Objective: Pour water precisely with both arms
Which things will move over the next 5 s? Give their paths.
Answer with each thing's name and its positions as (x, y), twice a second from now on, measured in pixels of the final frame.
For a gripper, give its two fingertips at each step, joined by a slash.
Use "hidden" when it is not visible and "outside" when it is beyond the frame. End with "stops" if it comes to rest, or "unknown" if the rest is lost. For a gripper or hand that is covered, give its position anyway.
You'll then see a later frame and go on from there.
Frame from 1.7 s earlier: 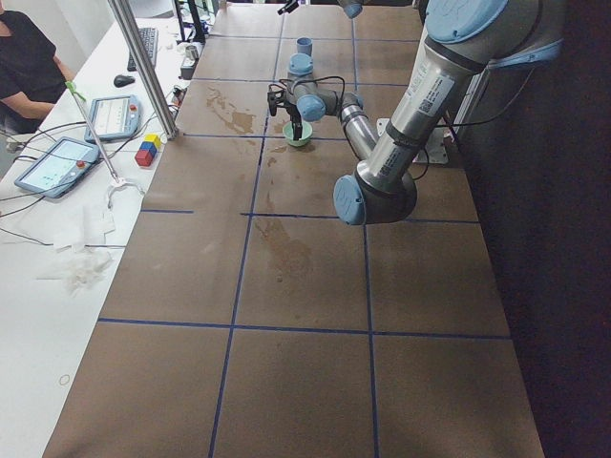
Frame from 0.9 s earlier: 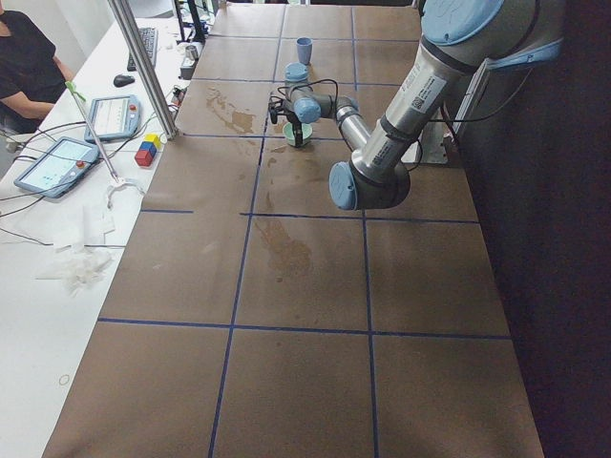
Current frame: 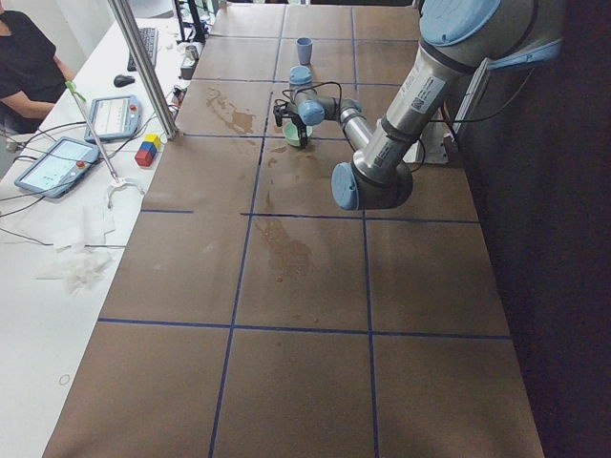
light green bowl: (298, 135) (298, 135) (295, 134) (289, 139) (286, 163) (286, 191) (293, 229) (295, 251) (292, 259) (290, 266) (290, 266)
robot's left gripper: (304, 149)/(301, 137) (304, 147)/(303, 143) (299, 141)/(299, 141) (293, 147)/(293, 147) (289, 170)/(289, 169) (286, 207)/(286, 206) (293, 242)/(293, 242) (300, 268)/(301, 267) (298, 276)/(298, 276) (290, 274)/(290, 273) (284, 279)/(287, 270)

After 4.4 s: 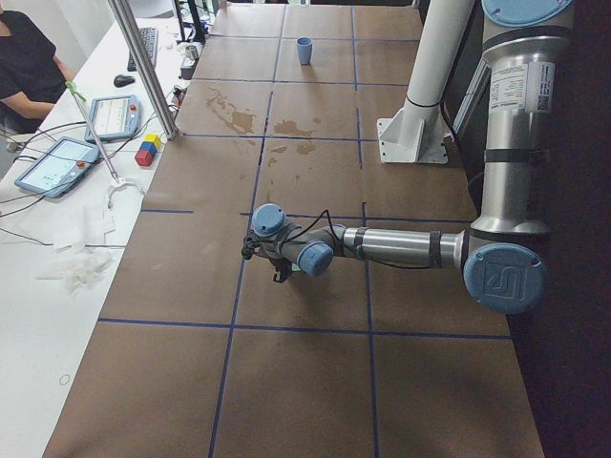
robot's left gripper: (291, 274)/(291, 274) (285, 277)/(287, 272) (272, 282)/(279, 257) (249, 290)/(258, 260) (250, 316)/(259, 281) (263, 327)/(269, 292) (274, 338)/(279, 302) (275, 334)/(280, 298) (275, 333)/(282, 297) (277, 333)/(283, 297) (291, 332)/(296, 296)
robot's right gripper: outside outside outside outside outside outside (321, 1)/outside stops

